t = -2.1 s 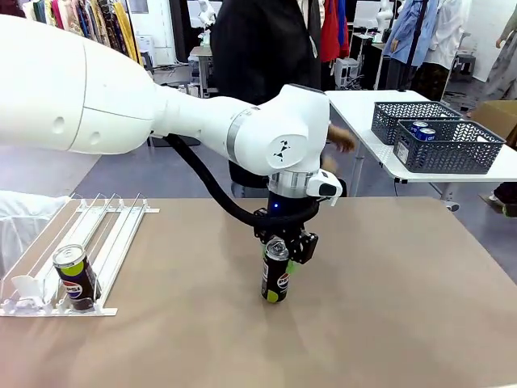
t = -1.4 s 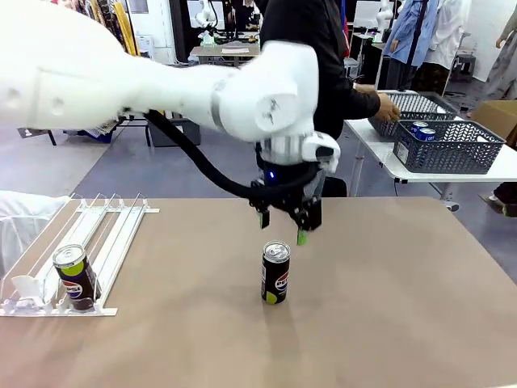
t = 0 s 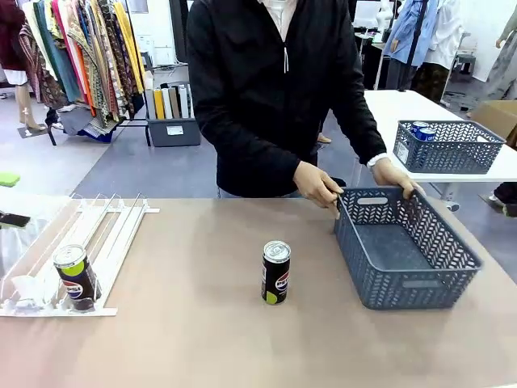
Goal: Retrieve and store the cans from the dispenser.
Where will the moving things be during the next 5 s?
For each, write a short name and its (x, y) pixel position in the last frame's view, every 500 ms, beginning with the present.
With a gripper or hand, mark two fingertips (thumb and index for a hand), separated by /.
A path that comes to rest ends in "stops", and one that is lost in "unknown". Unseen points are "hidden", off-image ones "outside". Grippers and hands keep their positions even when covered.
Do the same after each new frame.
black Pepsi can with lime-green base: (275, 272) (275, 272) (275, 272) (275, 272) (275, 272) (277, 272) (330, 250) (400, 221) stops
black Pepsi can with lime-green top: (77, 278) (77, 278) (77, 278) (77, 278) (77, 278) (77, 278) (77, 278) (77, 278) (77, 278) (72, 264) (55, 232)
hand on the left: (343, 191)/(338, 210) (281, 196)/(276, 208) (246, 199)/(241, 207) (245, 200)/(240, 208) (265, 183)/(263, 193) (284, 223)/(277, 240) (348, 229)/(339, 246) (426, 211)/(416, 221) (355, 173)/(355, 191) (284, 189)/(281, 201) (243, 198)/(238, 207)
hand on the right: (406, 196)/(423, 195) (359, 196)/(370, 200) (335, 195)/(342, 203) (342, 194)/(347, 201) (336, 195)/(343, 203) (327, 197)/(334, 204) (324, 197)/(331, 204) (326, 196)/(332, 203) (334, 192)/(341, 199) (338, 193)/(344, 201) (339, 194)/(345, 202)
robot's left gripper: (17, 184)/(28, 222) (16, 181)/(26, 218) (31, 203)/(24, 232) (78, 218)/(31, 223) (78, 216)/(31, 223) (88, 228)/(42, 233) (95, 259)/(48, 265) (99, 268)/(53, 273) (93, 267)/(59, 271) (91, 267)/(60, 271) (69, 220)/(37, 225)

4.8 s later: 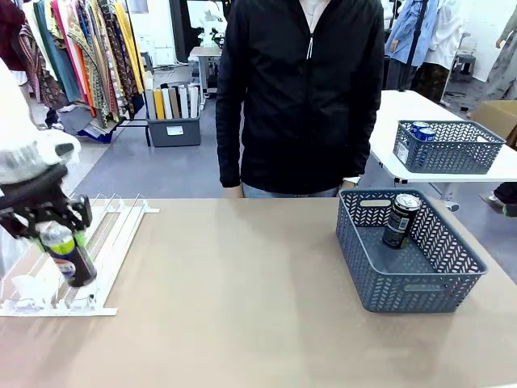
black Pepsi can with lime-green top: (69, 255) (42, 209) (54, 211) (131, 206) (237, 236) (248, 263) (246, 263) (246, 263) (246, 263) (263, 251) (346, 207)
hand on the left: (242, 198)/(237, 207) (243, 199)/(238, 208) (232, 201)/(228, 210) (212, 201)/(208, 210) outside outside outside (214, 183)/(208, 197) (236, 181)/(227, 205) (282, 229)/(260, 245) (355, 182)/(346, 200)
hand on the right: (340, 194)/(346, 202) (338, 194)/(344, 202) (331, 196)/(338, 204) (312, 199)/(320, 207) (291, 199)/(298, 207) (308, 200)/(316, 207) (305, 200)/(312, 207) (310, 200)/(317, 207) (311, 199)/(318, 207) (313, 197)/(321, 205) outside
robot's left gripper: (83, 249)/(52, 253) (44, 192)/(11, 199) (47, 199)/(14, 206) (135, 190)/(106, 196) (249, 229)/(223, 226) (264, 260)/(239, 252) (268, 253)/(234, 243) (271, 244)/(232, 235) (206, 195)/(164, 200) (29, 160)/(21, 201) outside

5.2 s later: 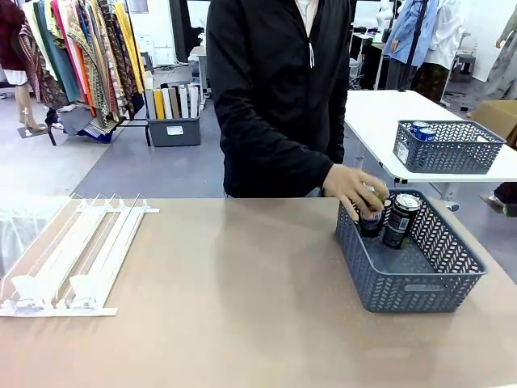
black Pepsi can with lime-green base: (401, 221) (401, 221) (401, 221) (401, 221) (401, 221) (394, 216) (379, 202) (364, 188) (401, 97) (404, 94) (395, 115)
black Pepsi can with lime-green top: (372, 210) (370, 222) (370, 222) (370, 222) (370, 222) (366, 218) (355, 206) (345, 194) (399, 104) (407, 100) (401, 119)
gray perforated plastic basket: (408, 251) (408, 251) (408, 251) (408, 251) (408, 251) (403, 244) (390, 228) (377, 213) (428, 106) (430, 97) (418, 118)
hand on the left: (387, 192)/(381, 209) (378, 192)/(372, 209) (275, 194)/(269, 201) (239, 197)/(234, 204) (246, 195)/(241, 202) (260, 188)/(258, 198) (291, 183)/(294, 200) (322, 177)/(330, 202) (400, 100)/(403, 112) (412, 97)/(412, 106) (404, 115)/(400, 123)
hand on the right: (325, 195)/(331, 203) outside (340, 194)/(347, 202) (344, 194)/(350, 202) (343, 190)/(349, 198) (343, 183)/(350, 189) (350, 174)/(361, 175) (358, 165)/(372, 162) (383, 88)/(390, 82) (383, 83)/(389, 79) (376, 99)/(381, 98)

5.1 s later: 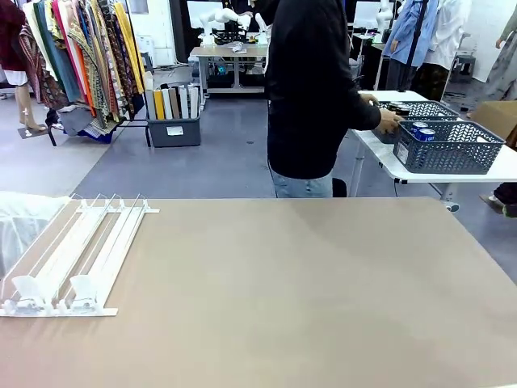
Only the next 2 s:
hand on the left: (402, 119)/(397, 127) (326, 156)/(322, 167) (237, 187)/(233, 196) outside outside
hand on the right: (374, 103)/(379, 102) (347, 144)/(352, 141) (323, 184)/(329, 188) outside (313, 201)/(319, 209)

